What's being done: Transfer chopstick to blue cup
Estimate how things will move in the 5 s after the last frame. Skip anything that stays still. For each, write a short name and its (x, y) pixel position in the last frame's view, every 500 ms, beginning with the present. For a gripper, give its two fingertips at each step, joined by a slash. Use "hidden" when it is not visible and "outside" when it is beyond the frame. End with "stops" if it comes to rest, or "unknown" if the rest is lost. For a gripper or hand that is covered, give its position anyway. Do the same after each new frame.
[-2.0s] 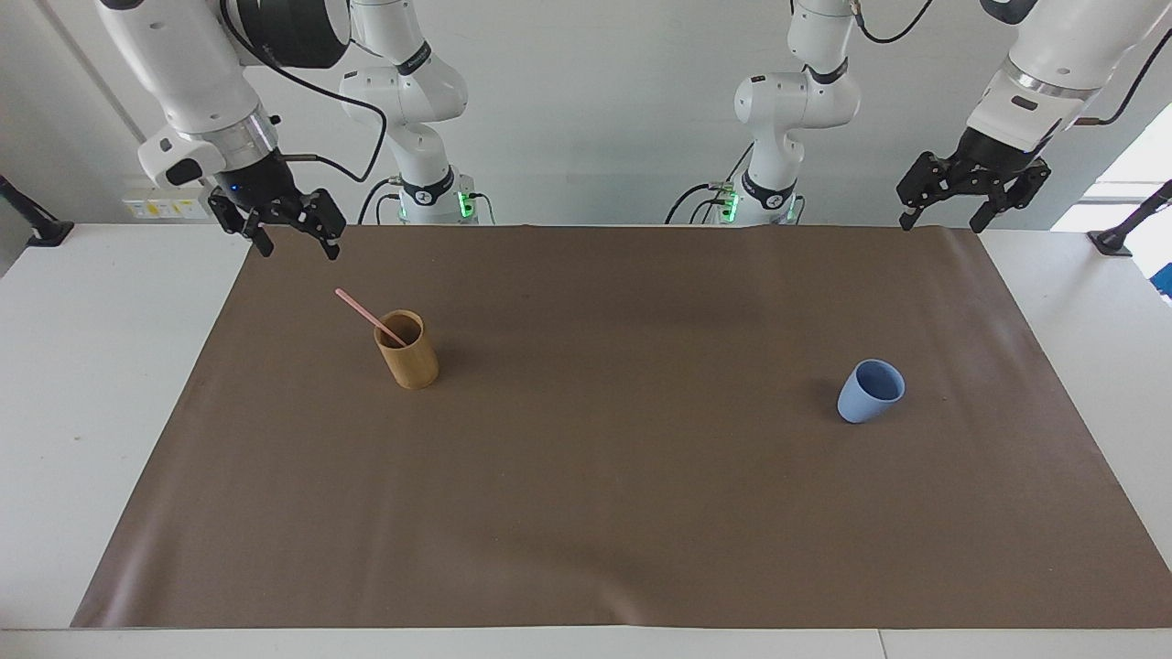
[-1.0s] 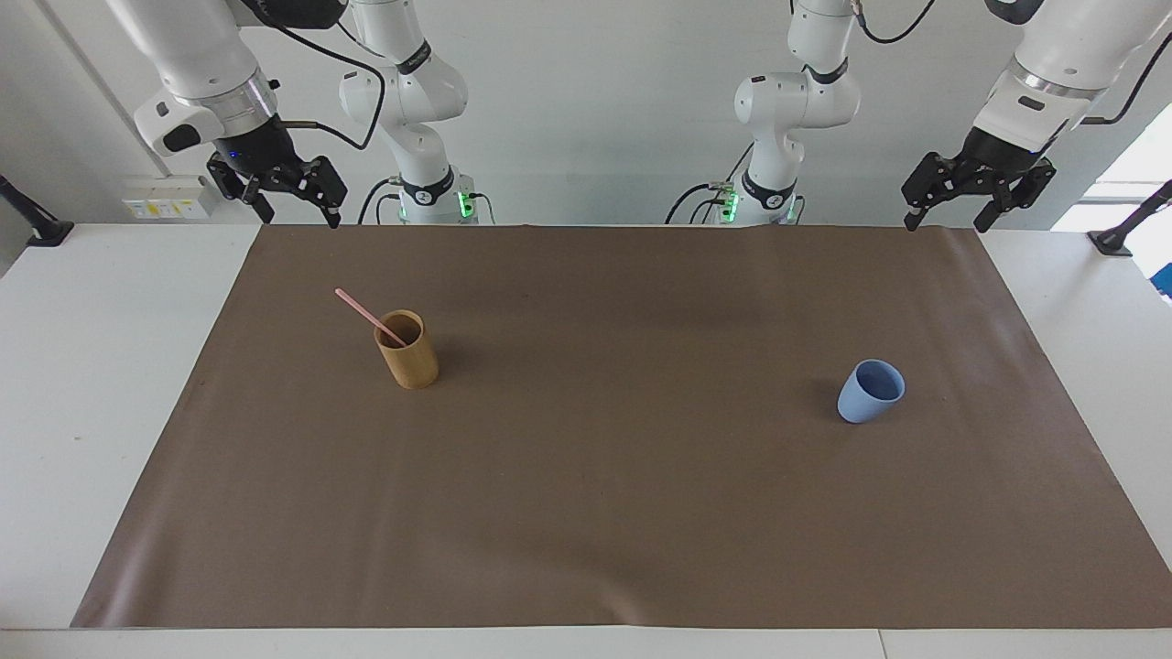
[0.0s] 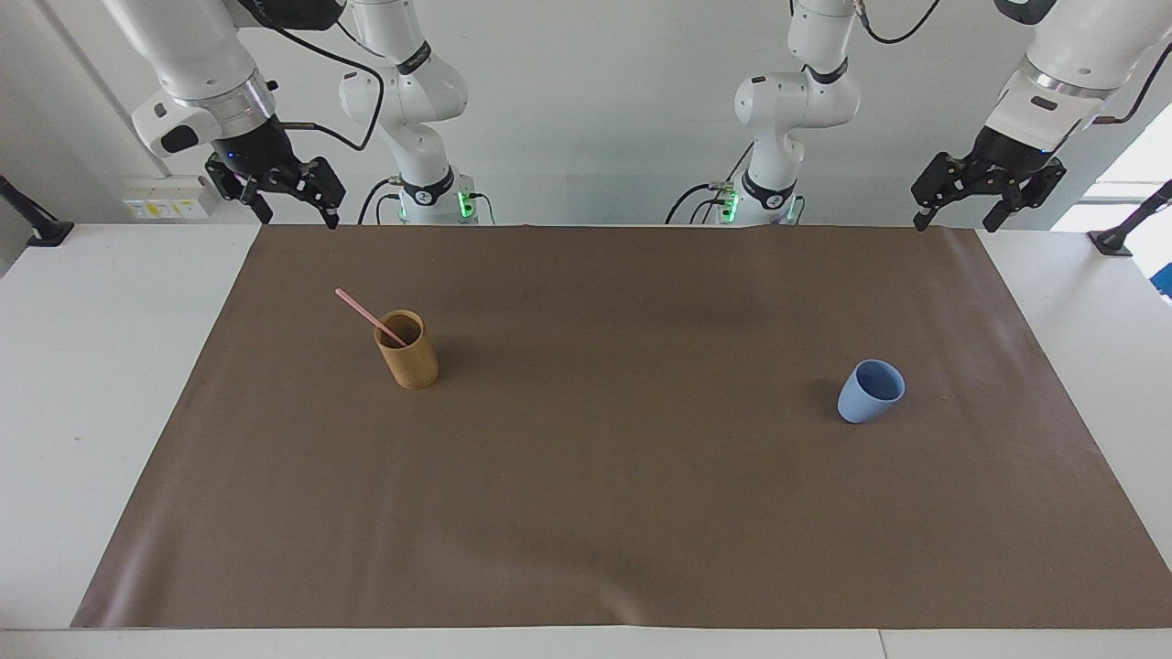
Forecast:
blue cup: (870, 392) (870, 392) (870, 392) (870, 392) (870, 392) (870, 392) (871, 392) (872, 391) (763, 367) (657, 345) (613, 330)
robot's left gripper: (925, 225)/(990, 226) (926, 225)/(992, 226) (929, 254)/(994, 255) (913, 323)/(971, 324) (897, 367)/(951, 370) (888, 378)/(934, 383) (887, 396)/(905, 397) (892, 389)/(895, 390) (784, 377)/(787, 377) (662, 344)/(665, 344) (620, 328)/(622, 328)
robot's right gripper: (270, 219)/(332, 224) (270, 219)/(331, 224) (270, 219)/(331, 224) (270, 219)/(331, 224) (270, 219)/(331, 224) (270, 219)/(331, 224) (270, 219)/(331, 224) (270, 219)/(331, 224) (269, 218)/(331, 224) (271, 258)/(328, 264) (299, 284)/(356, 274)

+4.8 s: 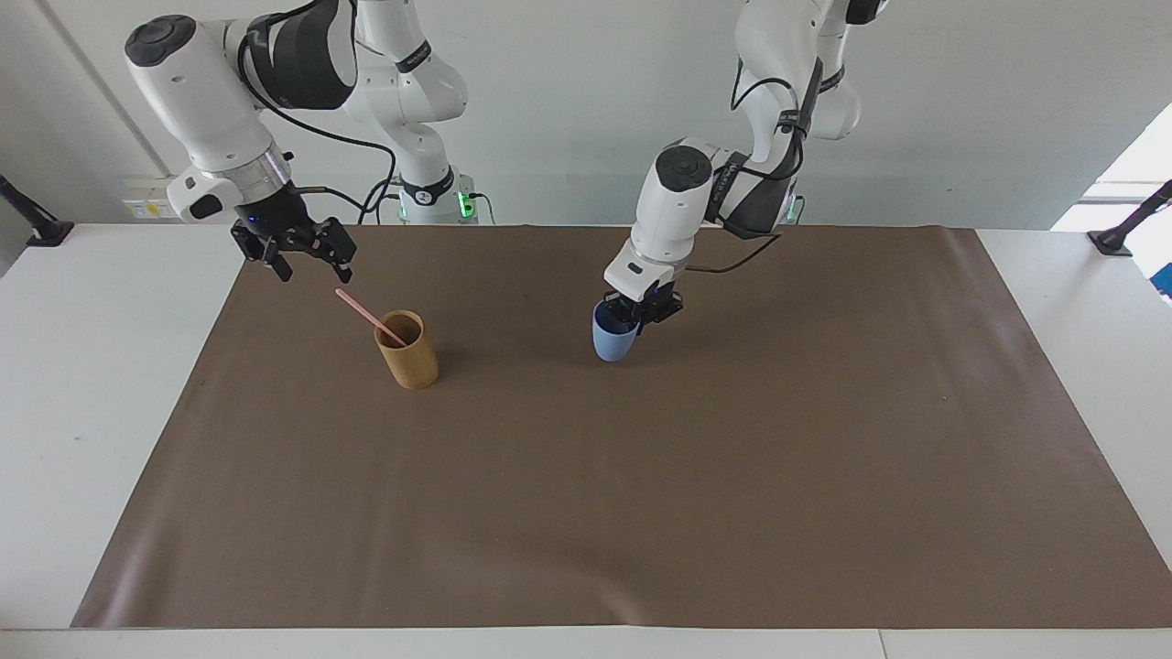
pink chopstick: (381, 326) (381, 326) (381, 326) (382, 327) (383, 329) (377, 311) (388, 278) (405, 249) (498, 243) (576, 260) (594, 282)
robot's left gripper: (630, 332)/(633, 332) (618, 330)/(627, 330) (605, 324)/(653, 325) (678, 322)/(731, 327) (775, 293)/(835, 298) (885, 241)/(953, 246) (898, 223)/(967, 229) (934, 219)/(1003, 226) stops
robot's right gripper: (291, 278)/(347, 279) (310, 295)/(363, 269) (343, 319)/(384, 283) (346, 320)/(363, 301) (354, 311)/(357, 308) (345, 294)/(348, 290) (324, 232)/(328, 228) (428, 204)/(432, 201) (520, 202)/(525, 200) (567, 223)/(571, 221) (574, 244)/(579, 241)

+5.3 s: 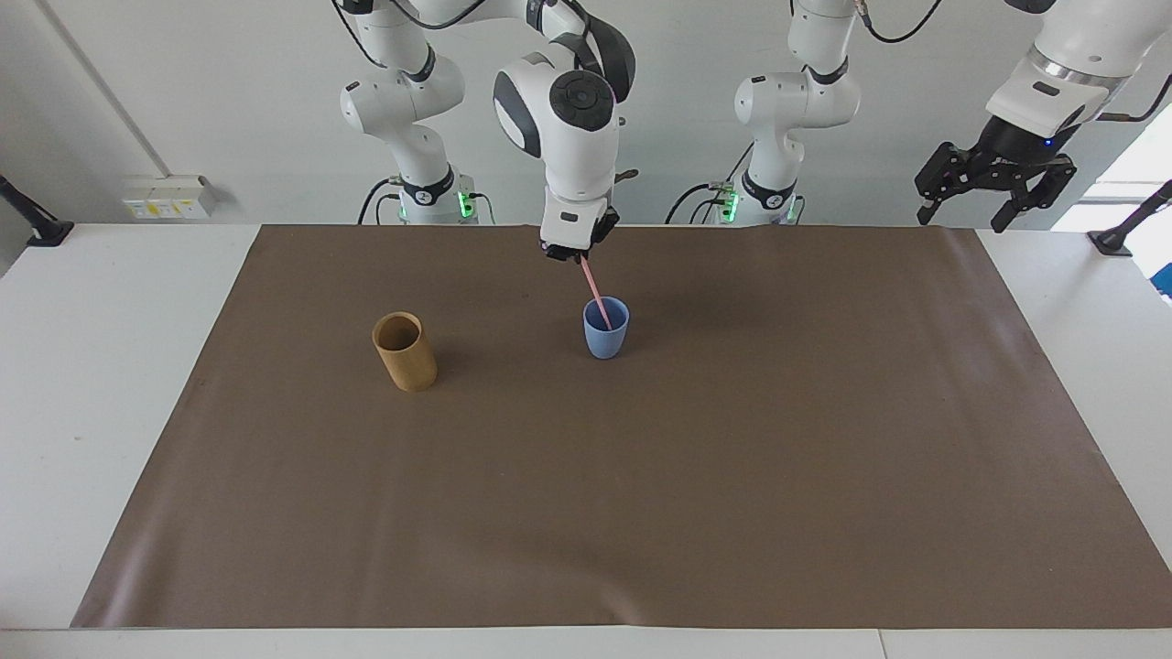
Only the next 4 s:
robot's left gripper: (928, 219)/(997, 226) (928, 220)/(996, 225) (925, 220)/(993, 225) (924, 220)/(992, 225) (922, 220)/(990, 225) (922, 220)/(990, 225) (911, 215)/(977, 220) stops
robot's right gripper: (577, 260)/(581, 258) (566, 271)/(593, 257) (518, 270)/(571, 254) (412, 266)/(476, 261) (345, 250)/(412, 251) (286, 213)/(355, 219) (234, 182)/(299, 193) (243, 200)/(308, 209) (248, 200)/(313, 208)

